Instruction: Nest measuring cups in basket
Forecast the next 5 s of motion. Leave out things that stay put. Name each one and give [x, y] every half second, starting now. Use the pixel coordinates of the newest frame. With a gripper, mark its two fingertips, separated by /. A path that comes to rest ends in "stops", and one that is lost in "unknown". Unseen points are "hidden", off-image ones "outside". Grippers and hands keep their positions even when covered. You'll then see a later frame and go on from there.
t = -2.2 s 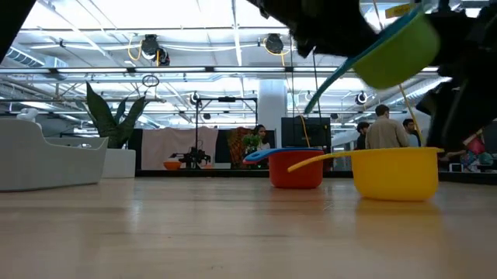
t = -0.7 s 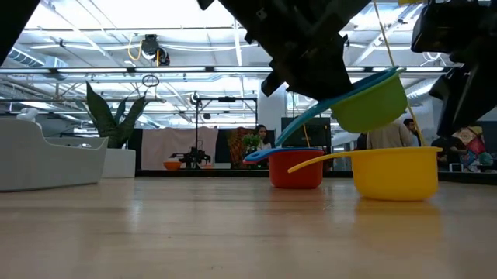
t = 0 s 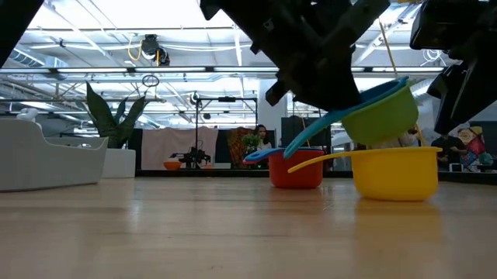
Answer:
green measuring cup: [375, 118] [372, 82] [356, 89] [351, 76] [372, 88] [378, 121] [380, 122] [385, 139] [389, 157] [391, 166] [391, 166]
teal measuring cup: [367, 110] [364, 75] [349, 82] [345, 69] [365, 81] [371, 113] [373, 114] [378, 131] [382, 150] [384, 159] [384, 159]
robot's left gripper: [363, 115]/[365, 114] [362, 82]/[363, 82] [353, 100]/[354, 99] [334, 66]/[335, 65] [363, 85]/[365, 84] [367, 114]/[369, 114] [366, 119]/[370, 118] [368, 124]/[376, 122] [365, 125]/[379, 122] [362, 128]/[373, 126] [358, 130]/[383, 123]
robot's right gripper: [455, 122]/[441, 133] [458, 124]/[442, 134] [467, 128]/[451, 136] [470, 130]/[453, 138] [478, 132]/[459, 140] [477, 131]/[459, 139] [477, 131]/[459, 139] [477, 131]/[459, 139] [481, 127]/[462, 137] [478, 123]/[460, 135] [479, 124]/[460, 135]

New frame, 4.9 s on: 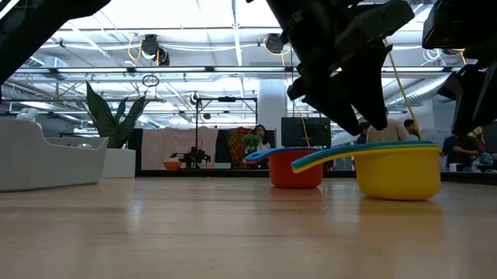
green measuring cup: [391, 166] [391, 166] [390, 166] [395, 165] [398, 163] [372, 125] [318, 116] [294, 127] [287, 139] stops
teal measuring cup: [384, 159] [384, 159] [383, 159] [387, 158] [391, 156] [366, 119] [314, 111] [291, 122] [283, 134] stops
yellow measuring cup: [392, 172] [391, 172] [391, 172] [396, 172] [399, 171] [373, 130] [318, 119] [295, 130] [287, 143] stops
robot's left gripper: [358, 130]/[381, 123] [357, 157]/[386, 150] [358, 166]/[384, 161] [373, 177]/[401, 173] [385, 174]/[389, 173] [358, 131]/[361, 130] [314, 111]/[316, 111] [292, 120]/[294, 120] [283, 137]/[285, 138] [283, 138]/[294, 140] [283, 136]/[295, 138]
robot's right gripper: [479, 124]/[460, 135] [478, 123]/[460, 134] [479, 123]/[460, 134] [494, 122]/[472, 134] [493, 122]/[471, 134] [493, 124]/[472, 136] [494, 123]/[472, 135] [494, 124]/[472, 135] outside/[477, 133] stops

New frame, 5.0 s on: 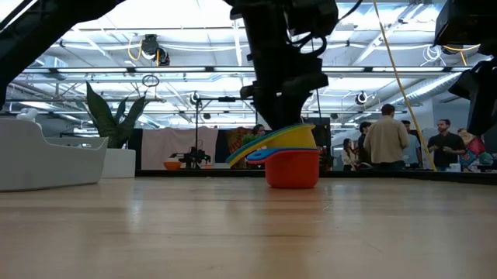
green measuring cup: [288, 142] [290, 147] [291, 152] [293, 157] stops
teal measuring cup: [284, 138] [286, 143] [288, 148] [290, 153] stops
yellow measuring cup: [290, 146] [291, 151] [292, 157] [294, 162] stops
robot's left gripper: [283, 136]/[295, 138] [292, 121]/[302, 122] [300, 122]/[311, 122] [295, 132]/[305, 133] [266, 110]/[271, 111] [246, 130]/[247, 131] [241, 151]/[242, 153] [243, 151]/[245, 153] [245, 151]/[247, 152] [249, 149]/[251, 151] [255, 149]/[257, 150]
robot's right gripper: outside/[477, 133] outside/[477, 133] outside/[477, 133] outside/[477, 133] [476, 117]/[459, 128] [482, 118]/[463, 129] [444, 131]/[432, 138] [379, 159]/[374, 163] [348, 168]/[348, 168] [326, 163]/[326, 163] [323, 162]/[323, 162]

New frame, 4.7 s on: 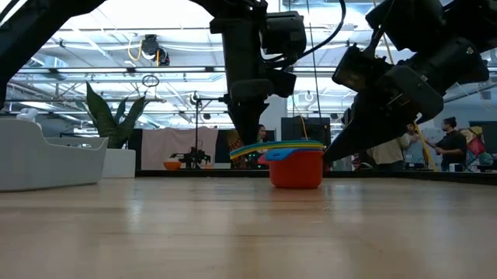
green measuring cup: [294, 157] [294, 157] [298, 157] [306, 156] [312, 157] stops
teal measuring cup: [290, 153] [291, 152] [295, 151] [302, 151] [309, 153] stops
yellow measuring cup: [294, 162] [295, 162] [299, 161] [306, 161] [312, 162] stops
red measuring cup: [296, 169] [297, 169] [300, 169] [307, 168] [314, 169] stops
blue measuring cup: [294, 163] [297, 163] [301, 162] [306, 162] [311, 163] stops
robot's left gripper: [251, 150]/[253, 151] [257, 149]/[259, 149] [258, 149]/[262, 149] [272, 147]/[277, 145] [278, 145]/[284, 143] [264, 114]/[268, 113] [232, 49]/[235, 43] [245, 34]/[251, 22] [262, 27]/[269, 10] outside [245, 10]/outside
robot's right gripper: [325, 162]/[325, 162] [321, 163]/[321, 163] [318, 164]/[318, 164] [311, 155]/[311, 155] [311, 155]/[311, 155] [313, 154]/[313, 154] [344, 69]/[344, 69] [356, 42]/[356, 42] [400, 68]/[400, 68] outside outside

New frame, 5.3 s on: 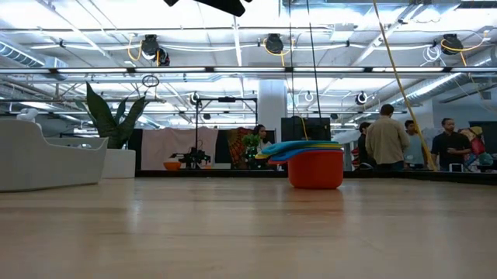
orange measuring cup: hidden hidden hidden hidden [351, 78] [328, 91] [324, 96] [310, 115] [316, 131] [315, 142] [320, 147]
robot's left gripper: [244, 10]/outside [245, 9]/outside [246, 9]/outside [247, 8]/outside [248, 6]/outside [251, 6]/outside [252, 9]/outside [257, 11]/[268, 0] [257, 10]/outside stops
robot's right gripper: outside outside outside outside [343, 93]/[343, 93] [321, 103]/[321, 103] [320, 105]/[320, 105] [307, 124]/[307, 124] [313, 135]/[313, 135] [311, 134]/[314, 136] [299, 123]/[303, 127]

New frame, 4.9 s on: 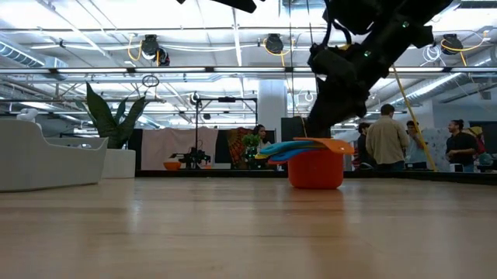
robot's left gripper: [257, 7]/outside [257, 8]/outside [256, 24]/[268, 15] [235, 68]/[243, 67] [238, 71]/[246, 70] [238, 69]/[247, 68] [236, 97]/[244, 98] [248, 130]/[256, 127] [260, 155]/[269, 151] [258, 164]/[269, 160] [262, 161]/[273, 156]
robot's right gripper: [307, 130]/[311, 134] [308, 105]/[309, 108] [417, 137]/[405, 138] [382, 154]/[380, 154] [361, 177]/[361, 177] [319, 127]/[319, 127] [353, 158]/[353, 158] [340, 155]/[340, 155] [330, 148]/[330, 148] [332, 170]/[332, 170] [317, 168]/[317, 168]

